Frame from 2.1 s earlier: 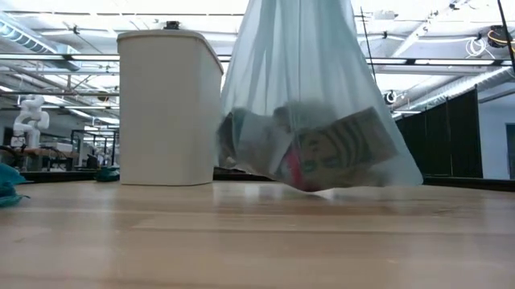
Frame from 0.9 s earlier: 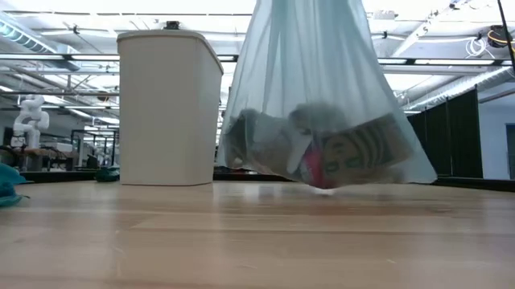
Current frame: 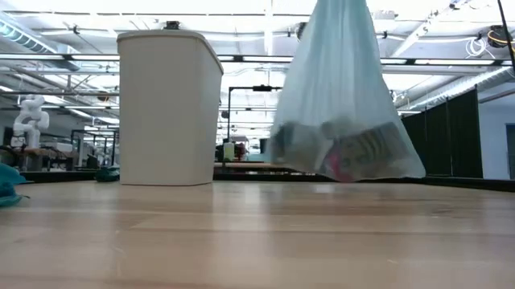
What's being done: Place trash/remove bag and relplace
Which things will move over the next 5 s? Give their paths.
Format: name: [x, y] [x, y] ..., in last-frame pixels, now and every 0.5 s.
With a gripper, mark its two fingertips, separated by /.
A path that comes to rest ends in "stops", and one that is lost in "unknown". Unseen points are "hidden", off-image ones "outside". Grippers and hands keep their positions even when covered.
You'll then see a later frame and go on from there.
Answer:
filled translucent trash bag: [344, 104] [381, 108] [392, 111] [385, 102] [391, 91] [396, 107] [401, 126] [407, 135] [407, 148] [404, 161] [404, 161]
robot's right gripper: outside outside outside outside outside outside [413, 4]/[413, 4] [416, 25]/[416, 25] [380, 97]/[380, 97] [376, 141]/[376, 141] [371, 108]/[378, 115]

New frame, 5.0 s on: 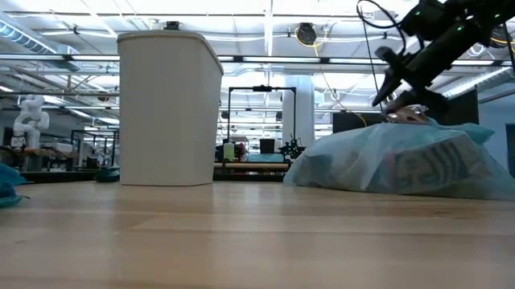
robot's left gripper: outside outside outside outside outside outside outside outside [114, 16]/outside [65, 40]/[60, 12] outside
robot's right gripper: [372, 106]/[381, 114] [382, 47]/[391, 63] [412, 72]/[427, 83] [458, 99]/[481, 102] [449, 104]/[469, 106] [427, 74]/[444, 77] [393, 49]/[407, 58] [333, 40]/[342, 58] [321, 29]/[328, 49] [322, 27]/[329, 46] [323, 24]/[328, 44]

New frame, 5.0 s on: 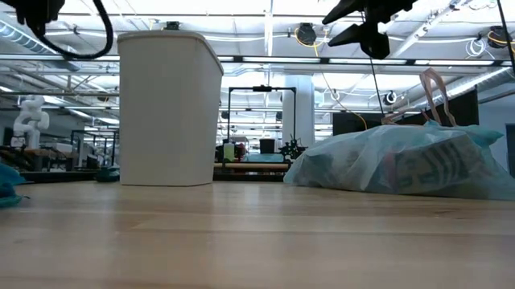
empty green trash bag: [5, 185] [5, 185] [5, 185] [16, 186] [141, 175] [232, 90] [169, 94] [137, 118] [126, 155] [119, 177] [119, 178]
robot's left gripper: outside outside outside outside [222, 101]/[222, 101] outside outside outside outside outside [181, 34]/[179, 29]
robot's right gripper: [323, 24]/[328, 44] [324, 23]/[329, 43] [325, 20]/[329, 41] [325, 20]/[329, 41] [327, 14]/[330, 37] [315, 1]/[319, 25] [285, 7]/[291, 31] outside/[278, 2] outside [283, 23]/[291, 50] [267, 39]/[277, 65]

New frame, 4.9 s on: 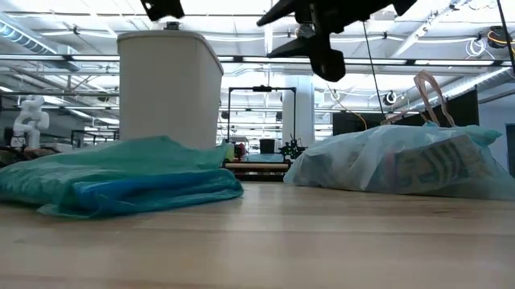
robot's left gripper: [178, 20]/[177, 19] [189, 44]/[182, 15] outside outside outside outside outside stops
robot's right gripper: [261, 26]/[269, 54] [277, 67]/[285, 96] [240, 94]/[252, 122] [213, 126]/[228, 152] [214, 132]/[229, 156] [213, 129]/[224, 149] [192, 98]/[194, 104] [252, 73]/[253, 75] [200, 96]/[215, 132] [208, 124]/[224, 147] [196, 144]/[213, 167]

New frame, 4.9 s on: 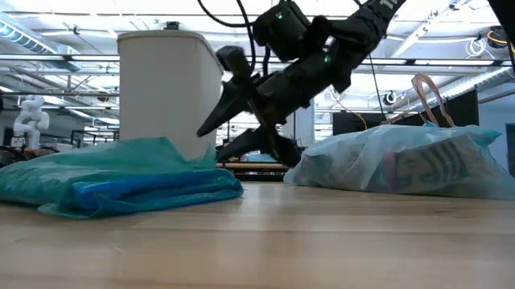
empty green trash bag: [119, 178] [121, 179] [164, 131] [207, 83] [296, 98] [307, 112] [286, 135] [278, 144] [272, 147] [264, 149] [249, 147]
robot's left gripper: outside outside outside outside outside outside outside outside [224, 7]/outside outside outside
robot's right gripper: [200, 133]/[215, 156] [201, 155]/[209, 166] [180, 83]/[180, 83] outside outside outside outside outside outside outside [273, 75]/[283, 94]

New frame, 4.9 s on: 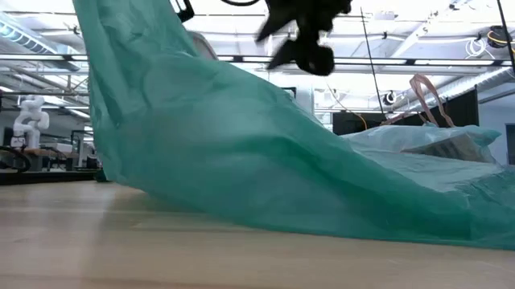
empty green trash bag: [253, 149] [229, 140] [246, 133] [262, 126] [270, 128] [263, 144] [236, 157] [229, 159] [229, 159] [241, 144] [253, 153]
robot's left gripper: outside outside outside [115, 37]/[107, 20] [141, 46]/[137, 32] [192, 35]/[189, 20] outside outside outside outside outside
robot's right gripper: [259, 48]/[268, 72] [284, 100]/[293, 124] [288, 106]/[298, 129] [353, 34]/[363, 86] outside/[360, 54] [286, 8]/[295, 53] [353, 109]/[355, 112] [397, 115]/[397, 115] [301, 107]/[301, 107] [365, 70]/[365, 70] [294, 82]/[294, 82]

